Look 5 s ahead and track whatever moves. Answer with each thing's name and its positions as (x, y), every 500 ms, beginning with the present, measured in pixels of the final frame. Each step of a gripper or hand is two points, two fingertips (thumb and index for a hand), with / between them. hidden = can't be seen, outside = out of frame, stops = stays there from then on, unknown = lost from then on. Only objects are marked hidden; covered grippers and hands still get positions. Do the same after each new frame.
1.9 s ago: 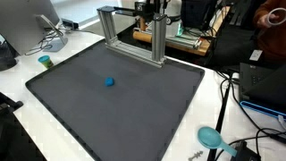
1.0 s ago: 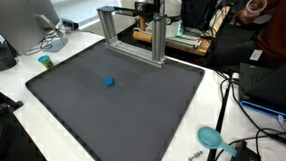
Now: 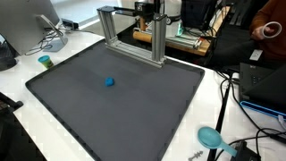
white VR controller: (269, 30) (269, 14) (269, 18) (268, 19) (268, 21) (267, 22) (267, 23) stops
human hand on the right: (268, 29)/(263, 38) (267, 14)/(262, 24) (268, 17)/(262, 25) (267, 18)/(262, 25) (267, 20)/(261, 26) (266, 21)/(261, 28) (266, 22)/(261, 29) stops
gripper: outside outside outside (135, 3)/(150, 4) (136, 6)/(150, 7) (137, 7)/(150, 9) (137, 9)/(150, 10) (138, 9)/(150, 11) (138, 9)/(152, 11) (138, 10)/(149, 11) (138, 11)/(147, 13)

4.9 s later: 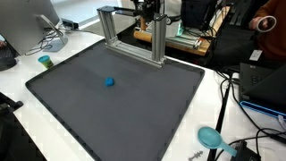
wooden roller with black grip block: (144, 24) (144, 24) (144, 24) (145, 22) (144, 22) (144, 23) (144, 24) (143, 24) (139, 25) (137, 25) (120, 31)
white VR controller: (265, 25) (270, 20) (274, 14) (276, 13) (276, 18) (274, 17) (272, 15) (270, 24) (265, 27) (266, 17) (252, 32)
human hand on the right: (264, 23)/(259, 30) (269, 18)/(263, 26) (272, 14)/(267, 21) (274, 12)/(269, 20) (274, 17)/(268, 25) (272, 16)/(267, 24) (270, 14)/(266, 23) (268, 24)/(262, 32) (263, 26)/(257, 35) (264, 15)/(259, 25) (253, 29)/(246, 37)
gripper: (138, 11)/(147, 13) (138, 11)/(147, 13) (138, 11)/(147, 13) (140, 10)/(150, 11) (139, 9)/(146, 10) (138, 11)/(146, 12) (139, 11)/(146, 11) (138, 10)/(145, 10) (132, 11)/(140, 11) (131, 11)/(140, 11) (116, 16)/(123, 19)

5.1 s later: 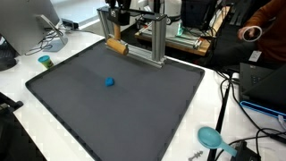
wooden roller with black grip block: (118, 32) (100, 42) (97, 51) (103, 58) (107, 63) (108, 65) (108, 66) (107, 66) (106, 67) stops
white VR controller: (251, 34) (239, 42) (256, 38) (259, 40) (262, 43) (264, 44) (264, 39) (263, 38) (261, 42) (260, 46) (259, 49)
human hand on the right: (251, 31)/(244, 39) (240, 40)/(233, 48) (256, 36)/(248, 44) (259, 40)/(252, 47) (261, 43)/(254, 50) (263, 43)/(256, 51) (262, 38)/(255, 46) (262, 37)/(255, 45) (261, 41)/(253, 49) (259, 45)/(252, 53) (259, 47)/(251, 55)
gripper: (113, 17)/(120, 20) (93, 25)/(99, 29) (91, 35)/(96, 38) (98, 45)/(104, 48) (102, 52)/(109, 54) (102, 55)/(110, 57) (101, 55)/(109, 58) (101, 56)/(109, 59) (100, 57)/(107, 60) stops

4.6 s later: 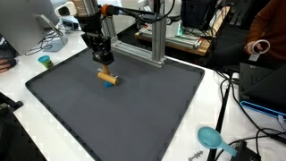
wooden roller with black grip block: (105, 68) (105, 68) (105, 69) (103, 70) (98, 73) (93, 76) (91, 77) (95, 75) (98, 73) stops
white VR controller: (260, 47) (259, 49) (258, 52) (259, 48) (264, 32) (269, 16) (272, 6) (271, 5) (271, 5) (270, 7) (271, 12)
human hand on the right: (259, 46)/(252, 54) (259, 48)/(251, 56) (258, 50)/(251, 58) (259, 47)/(252, 55) (263, 31)/(257, 40) (267, 16)/(262, 25) (269, 6)/(266, 16) (268, 7)/(267, 16) (267, 7)/(268, 16) (267, 10)/(269, 19) (268, 13)/(270, 23)
gripper: (99, 58)/(106, 60) (99, 58)/(106, 60) (98, 59)/(105, 61) (98, 59)/(104, 62) (96, 60)/(102, 63) (87, 70)/(93, 73) (91, 58)/(99, 60) (94, 59)/(102, 61) stops

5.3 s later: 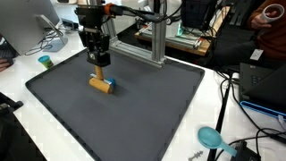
wooden roller with black grip block: (100, 72) (100, 72) (100, 72) (101, 72) (105, 67) (108, 65) (107, 68) stops
white VR controller: (271, 14) (268, 12) (267, 12) (271, 5) (275, 8) (274, 13) (268, 20) (263, 25) (258, 33) (255, 37) (255, 37)
human hand on the right: (269, 15)/(270, 25) (266, 13)/(267, 24) (265, 12)/(264, 23) (268, 5)/(265, 15) (272, 9)/(268, 18) (272, 14)/(268, 23) (266, 20)/(263, 29) (262, 25)/(257, 34) (258, 32)/(252, 41) (256, 35)/(249, 44) (256, 36)/(249, 45)
gripper: (94, 59)/(102, 61) (94, 59)/(102, 61) (94, 59)/(102, 61) (95, 60)/(103, 62) (96, 52)/(105, 55) (102, 52)/(111, 55) (100, 57)/(108, 60) (102, 58)/(109, 61) (100, 59)/(108, 61) stops

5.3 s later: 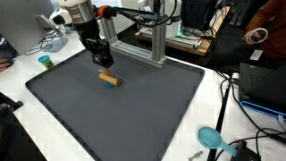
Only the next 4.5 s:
wooden roller with black grip block: (106, 70) (106, 70) (106, 70) (107, 68) (106, 67) (105, 65) (104, 64) (105, 65) (107, 68) (106, 70)
white VR controller: (257, 36) (268, 25) (268, 25) (266, 27) (268, 25) (271, 23) (274, 20) (274, 18) stops
human hand on the right: (257, 34)/(251, 43) (267, 24)/(262, 34) (267, 24)/(261, 34) (265, 25)/(259, 35) (267, 24)/(262, 33) (269, 22)/(265, 31) (271, 21)/(268, 29) (271, 18)/(268, 27) (272, 16)/(267, 24) (270, 17)/(265, 25)
gripper: (99, 59)/(106, 62) (98, 59)/(106, 62) (99, 59)/(106, 62) (99, 58)/(106, 61) (101, 57)/(108, 60) (92, 46)/(100, 50) (96, 52)/(104, 55) (99, 56)/(108, 58) (99, 58)/(108, 59) (99, 61)/(108, 63)

